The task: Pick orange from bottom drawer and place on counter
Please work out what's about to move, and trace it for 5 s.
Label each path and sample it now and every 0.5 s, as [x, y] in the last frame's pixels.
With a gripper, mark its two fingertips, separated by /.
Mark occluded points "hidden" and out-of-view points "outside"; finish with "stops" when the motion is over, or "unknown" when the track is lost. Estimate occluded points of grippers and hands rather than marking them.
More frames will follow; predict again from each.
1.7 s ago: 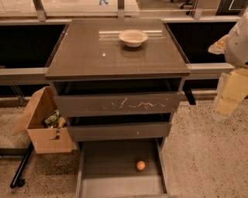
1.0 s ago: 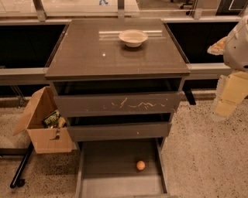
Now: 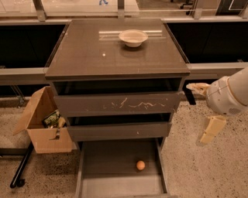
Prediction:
robot gripper with yellow fingers: [187, 86]/[200, 144] [182, 95]/[194, 149] [177, 104]/[188, 155] [177, 123]/[181, 169] [174, 139]/[175, 180] [170, 151]/[167, 189] [165, 154]/[162, 189] [162, 153]/[159, 187] [157, 152]/[155, 183] [152, 152]/[150, 182] [147, 153]/[144, 182]

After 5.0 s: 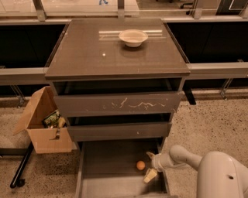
orange: [141, 165] [141, 165] [141, 165] [140, 166] [139, 168] [141, 167] [143, 166] [144, 165] [142, 160] [141, 150] [141, 147]
robot gripper with yellow fingers: [147, 153]/[144, 182] [145, 153]/[142, 182] [142, 156]/[139, 180] [139, 160]/[137, 175] [138, 162]/[136, 173] [139, 160]/[138, 172] [140, 159]/[140, 171] [141, 159]/[142, 171] [138, 153]/[140, 166] [137, 143]/[140, 158] [136, 140]/[139, 155]

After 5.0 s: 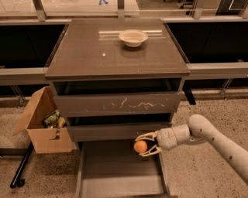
orange: [141, 147] [142, 132] [145, 118] [149, 104] [153, 90] [156, 72] [156, 65] [155, 61] [153, 53] [149, 48] [146, 46]
robot gripper with yellow fingers: [136, 140]/[139, 155] [138, 124]/[140, 140] [141, 109]/[142, 127] [146, 95]/[145, 113] [150, 80]/[148, 98] [153, 63]/[150, 78] [154, 56]/[151, 71] [153, 52]/[150, 67] [150, 45]/[148, 59] [147, 39]/[143, 52] [144, 38]/[141, 50]

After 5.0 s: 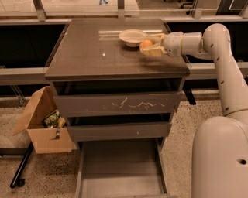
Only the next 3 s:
orange: [146, 46] [145, 47] [146, 49] [148, 51] [151, 53] [148, 53] [145, 52]
robot gripper with yellow fingers: [144, 38]/[141, 50] [143, 39]/[139, 51] [144, 40]/[139, 55] [146, 40]/[139, 59] [147, 40]/[139, 63] [153, 38]/[143, 63] [159, 35]/[146, 62]

